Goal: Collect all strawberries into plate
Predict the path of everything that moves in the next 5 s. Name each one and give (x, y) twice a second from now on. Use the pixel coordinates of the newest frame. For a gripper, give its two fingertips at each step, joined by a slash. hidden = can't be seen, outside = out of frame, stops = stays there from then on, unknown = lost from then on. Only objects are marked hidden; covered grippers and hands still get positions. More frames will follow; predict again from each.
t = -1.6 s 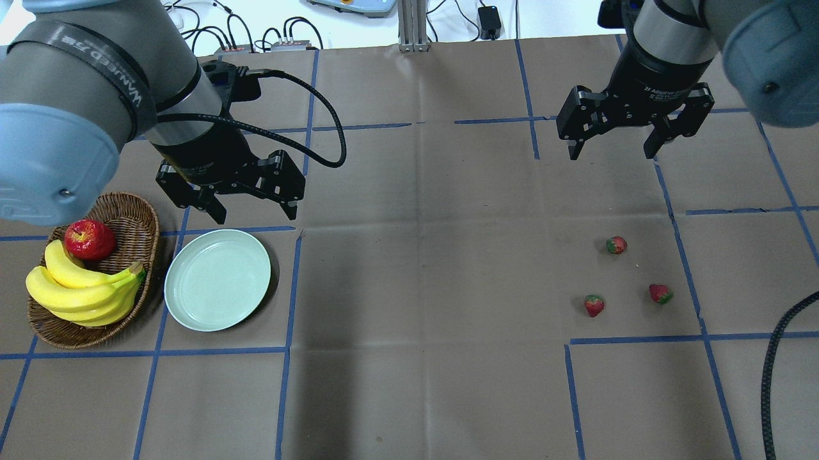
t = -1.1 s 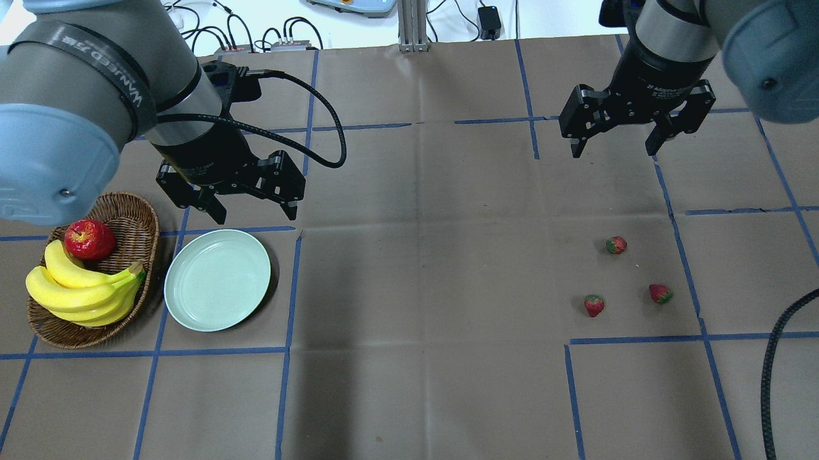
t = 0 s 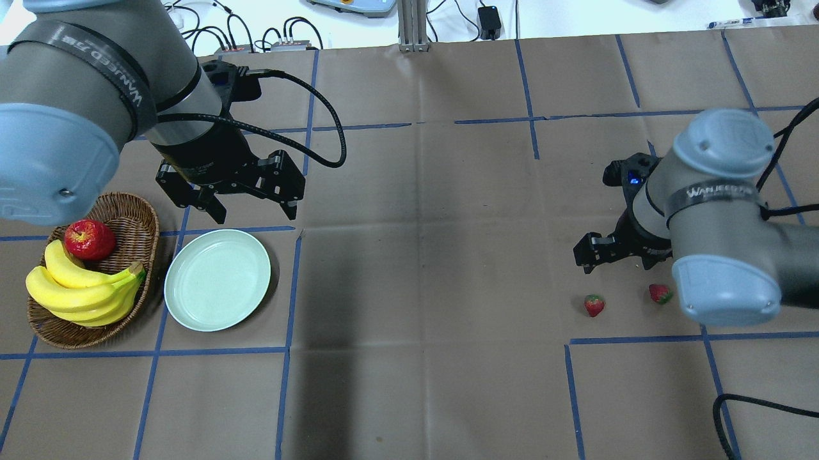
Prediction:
red strawberry: (594, 305) (594, 305) (594, 305) (594, 305) (598, 283) (575, 252) (487, 231) (418, 223) (408, 223) stops
robot's right gripper: (588, 264)/(643, 260) (573, 306)/(624, 306) (574, 310)/(615, 310) (580, 305)/(605, 305) (588, 284)/(605, 284) (574, 250)/(592, 251) (475, 227)/(492, 229) (403, 221)/(418, 224) (402, 219)/(422, 223) (405, 197)/(450, 207) (480, 184)/(530, 188)

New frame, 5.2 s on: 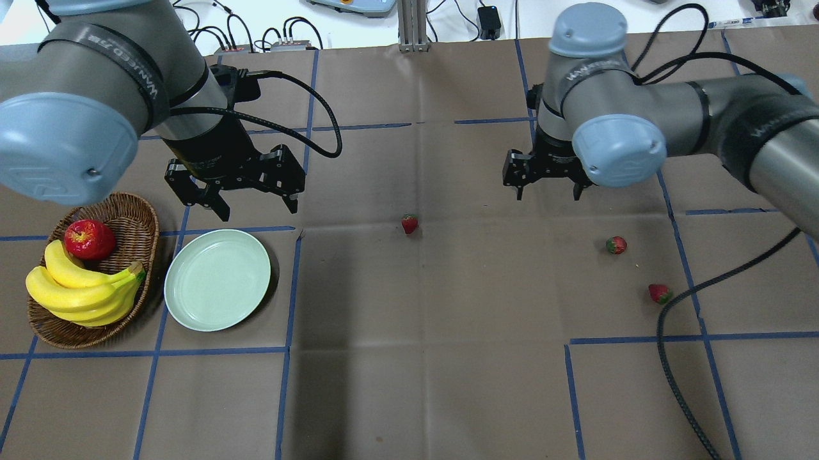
red strawberry: (409, 224) (409, 224) (409, 224) (409, 224) (409, 224) (400, 221) (371, 215) (342, 208) (260, 245) (211, 281) (207, 298)
red strawberry: (616, 245) (616, 245) (616, 245) (616, 245) (618, 245) (619, 239) (619, 219) (618, 198) (521, 202) (440, 210) (412, 217)
robot's left gripper: (231, 216)/(293, 208) (282, 196)/(336, 187) (340, 204)/(388, 191) (378, 203)/(420, 190) (388, 210)/(428, 198) (390, 225)/(423, 215) (399, 223)/(414, 219) (352, 208)/(368, 208) (245, 240)/(260, 245) (208, 280)/(221, 286) (199, 292)/(225, 302)
robot's right gripper: (519, 195)/(571, 196) (598, 229)/(648, 224) (604, 249)/(650, 244) (598, 246)/(643, 242) (600, 242)/(644, 239) (610, 241)/(631, 240) (614, 232)/(634, 230) (615, 200)/(635, 199) (513, 195)/(533, 196) (422, 207)/(441, 210) (406, 215)/(424, 217)

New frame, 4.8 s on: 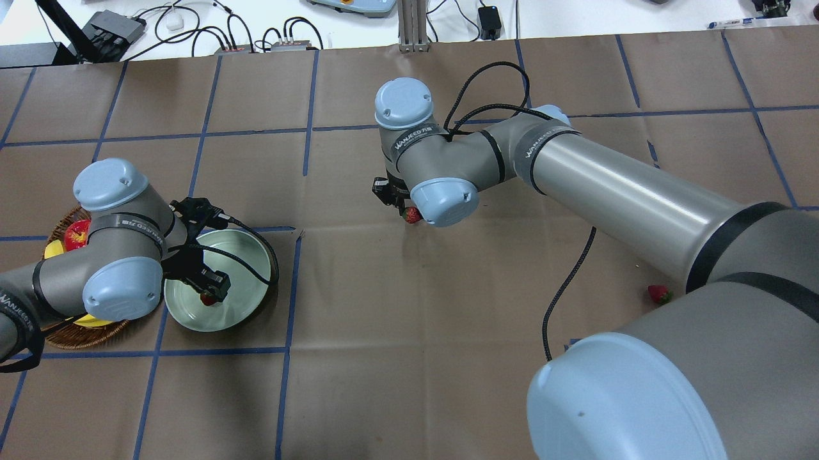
red strawberry: (411, 215) (414, 221) (417, 227) (417, 227) (417, 227) (417, 227) (418, 227) (415, 222) (349, 223) (274, 242) (235, 270)
red strawberry: (660, 294) (660, 294) (660, 294) (660, 294) (660, 294) (660, 294) hidden hidden (661, 288) (631, 263) (562, 227)
robot's left gripper: (205, 290)/(222, 296) (189, 290)/(222, 302) (217, 267)/(255, 274) (289, 249)/(331, 246) (370, 227)/(410, 222) (392, 222)/(429, 217) (400, 225)/(434, 221) (410, 223)/(426, 222) (355, 206)/(372, 209) (246, 245)/(261, 252) (209, 269)/(225, 278)
robot's right gripper: (406, 211)/(424, 213) (406, 219)/(425, 222) (405, 198)/(449, 206) (493, 176)/(545, 180) (604, 223)/(658, 222) (627, 271)/(677, 267) (631, 297)/(680, 294) (639, 301)/(670, 299) (646, 295)/(665, 294) (655, 266)/(673, 265) (590, 218)/(608, 218)

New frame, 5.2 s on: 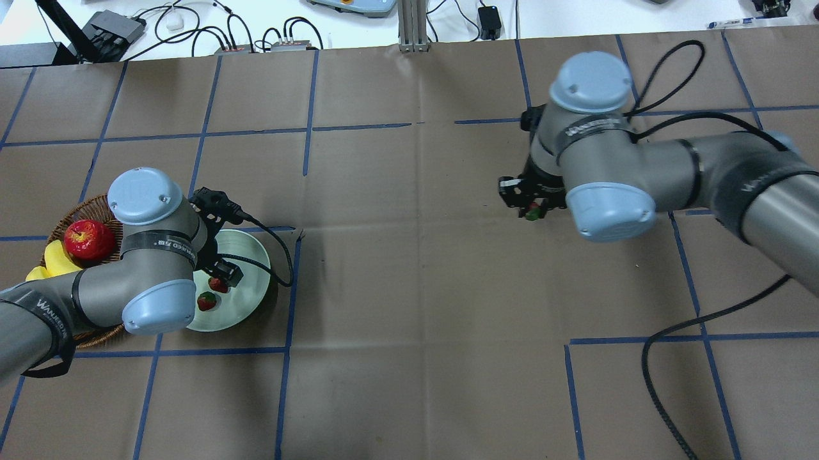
red strawberry: (532, 211) (450, 221) (422, 228) (417, 230) (415, 231) (413, 231) (413, 231) (413, 231) hidden hidden hidden
robot's left gripper: (202, 267)/(229, 280) (204, 263)/(235, 278) (213, 259)/(245, 270) (227, 256)/(262, 260) (259, 252)/(302, 250) (334, 242)/(378, 231) (386, 235)/(428, 224) (390, 234)/(430, 224) (403, 230)/(418, 226) (338, 234)/(354, 236) (246, 278)/(262, 282)
robot's right gripper: (529, 212)/(547, 213) (439, 224)/(455, 225) (414, 227)/(430, 230) (405, 220)/(435, 225) (430, 184)/(479, 193) (506, 167)/(567, 170) (574, 170)/(643, 169) (587, 183)/(659, 184) (585, 187)/(658, 190) (580, 173)/(651, 175) (581, 169)/(652, 171)

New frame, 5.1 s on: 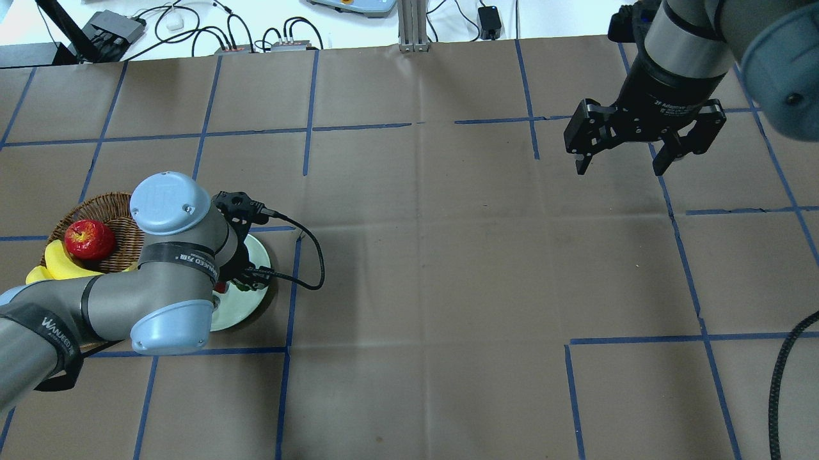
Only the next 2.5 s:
robot's left gripper: (241, 280)/(256, 285) (222, 278)/(257, 288) (228, 275)/(272, 280) (210, 265)/(273, 267) (166, 239)/(243, 237) (170, 198)/(245, 197)

